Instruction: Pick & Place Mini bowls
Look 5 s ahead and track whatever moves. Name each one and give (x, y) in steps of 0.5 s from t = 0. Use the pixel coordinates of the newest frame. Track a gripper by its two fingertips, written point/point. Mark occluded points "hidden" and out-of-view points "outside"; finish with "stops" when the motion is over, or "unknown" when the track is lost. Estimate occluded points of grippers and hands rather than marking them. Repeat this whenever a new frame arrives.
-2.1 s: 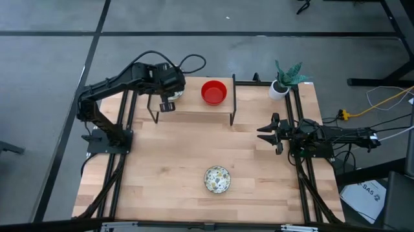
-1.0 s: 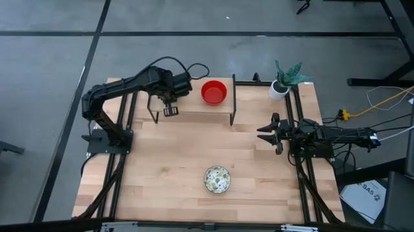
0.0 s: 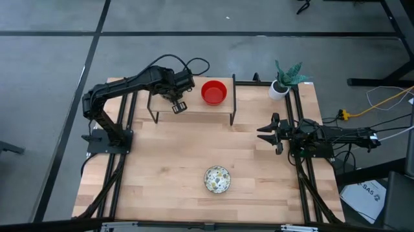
robot's left gripper: (177, 94)/(177, 94) (173, 95)/(174, 96) (175, 95)/(175, 96) (177, 89)/(178, 91) (178, 94)/(178, 94) (176, 97)/(176, 97) (177, 97)/(177, 97) (177, 85)/(177, 85) (170, 86)/(170, 86) (166, 93)/(166, 93) (164, 93)/(164, 93)

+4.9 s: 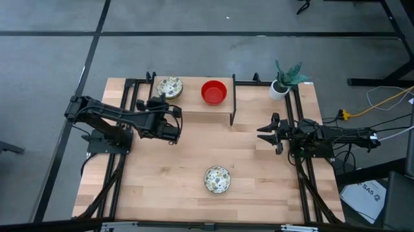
robot's left gripper: (165, 94)/(165, 94) (172, 96)/(173, 96) (182, 92)/(182, 92) (181, 92)/(181, 92) (177, 93)/(177, 93) (193, 92)/(193, 92) (205, 115)/(206, 116) (210, 143)/(208, 151) (202, 172)/(196, 179) (206, 186)/(200, 190) (210, 187)/(204, 190)

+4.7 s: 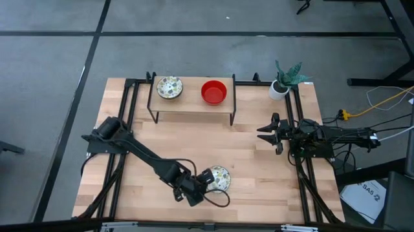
floral mini bowl with yellow exterior: (217, 179) (217, 179) (218, 179) (218, 179) (216, 179) (213, 178) (209, 165) (204, 141) (199, 106) (186, 91) (187, 78)
robot's left gripper: (207, 187)/(201, 190) (211, 186)/(205, 189) (213, 185)/(207, 188) (210, 185)/(209, 185) (209, 187)/(208, 187) (206, 193)/(206, 193) (203, 180)/(203, 180) (202, 158)/(202, 158) (204, 117)/(205, 117) (196, 102)/(196, 102) (197, 90)/(197, 90)

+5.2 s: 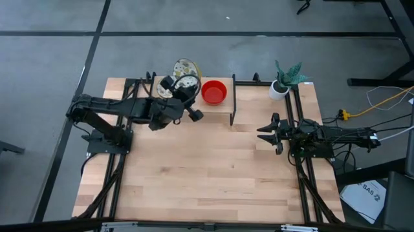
floral mini bowl with yellow exterior: (187, 73) (184, 68) (175, 67) (172, 66) (171, 60) (171, 67) (172, 74) (171, 79) (171, 81) hidden hidden
robot's left gripper: (196, 85)/(196, 85) (193, 77)/(193, 77) (181, 79)/(181, 79) (179, 79)/(180, 79) (179, 73)/(179, 73) (174, 74)/(174, 74) (175, 84)/(175, 84) (176, 94)/(176, 94) (171, 95)/(171, 95) (173, 93)/(173, 93) (172, 91)/(173, 94)

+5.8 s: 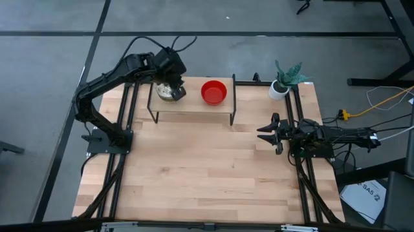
floral patterned mini bowl: (169, 90) (169, 90) (169, 90) (166, 95) (160, 97) (159, 95) stops
floral mini bowl with yellow exterior: (168, 86) (169, 87) (169, 87) (165, 95) (158, 98) (156, 97) (156, 94) stops
robot's left gripper: (181, 79)/(183, 82) (189, 79)/(191, 83) (194, 101)/(196, 105) (184, 116)/(185, 120) (173, 119)/(173, 122) (172, 118)/(172, 122) (171, 114)/(171, 118) (170, 108)/(171, 112) (170, 102)/(171, 106) (166, 100)/(167, 103) (163, 94)/(164, 98)

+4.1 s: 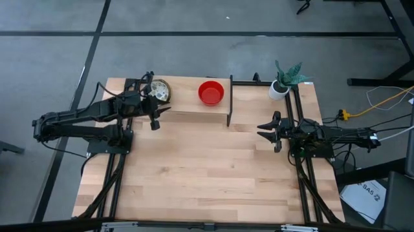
robot's left gripper: (170, 103)/(171, 107) (166, 98)/(167, 102) (160, 91)/(162, 95) (161, 87)/(162, 91) (164, 87)/(164, 87) (167, 87)/(167, 87) (169, 87)/(169, 87) (168, 88)/(168, 88) (167, 87)/(167, 87) (163, 87)/(163, 87) (162, 89)/(162, 89)
robot's right gripper: (256, 132)/(257, 127) (256, 132)/(257, 127) (256, 132)/(257, 127) (256, 132)/(257, 127) (256, 132)/(257, 127) (256, 132)/(257, 127) (256, 132)/(257, 127) (256, 132)/(257, 127) (256, 132)/(257, 127) (258, 121)/(259, 118) (257, 106)/(257, 104)

